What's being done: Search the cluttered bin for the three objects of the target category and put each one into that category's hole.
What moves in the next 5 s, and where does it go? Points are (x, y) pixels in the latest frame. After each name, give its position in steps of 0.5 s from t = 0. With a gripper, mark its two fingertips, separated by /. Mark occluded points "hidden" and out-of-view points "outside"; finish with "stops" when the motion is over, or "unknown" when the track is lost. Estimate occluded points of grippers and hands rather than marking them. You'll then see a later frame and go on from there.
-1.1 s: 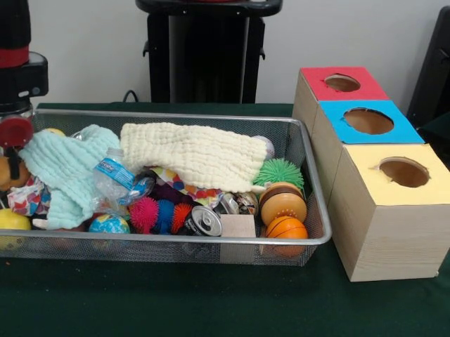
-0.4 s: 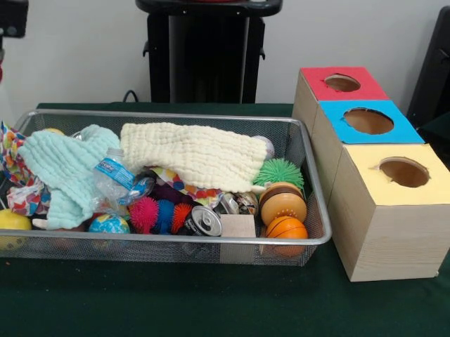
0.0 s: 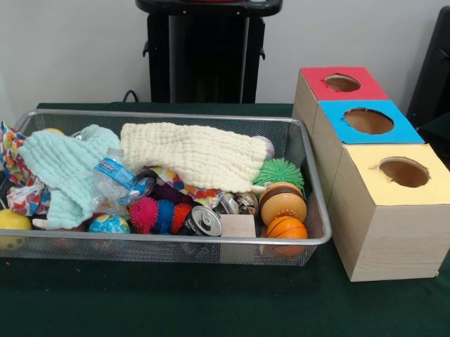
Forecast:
brown plush squirrel: hidden (17, 60) (117, 63) (194, 60) (271, 55) (319, 60) (337, 69) (348, 82) (355, 89) (357, 87) (356, 82)
gripper: outside (24, 61)/(23, 61) (118, 66)/(116, 65) (201, 61)/(199, 60) (272, 56)/(271, 55) (322, 62)/(320, 61) (338, 71)/(337, 70) (350, 84)/(349, 84) (356, 91)/(355, 90) (360, 87)/(359, 86) (356, 82)/(355, 81)

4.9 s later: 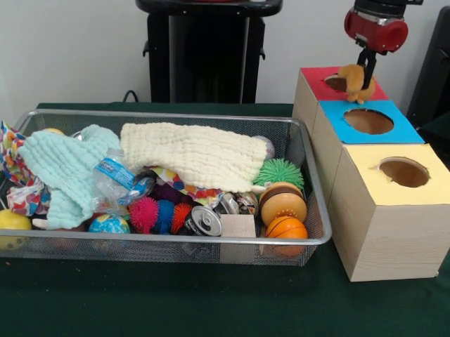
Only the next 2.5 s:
brown plush squirrel: (358, 83) (352, 75) (349, 68) (347, 69) (340, 77) (340, 77)
gripper: (356, 82)/(355, 82) (351, 73)/(350, 72) (351, 65)/(350, 64) (357, 70)/(345, 61) (357, 69)/(345, 60) (350, 72)/(339, 63)

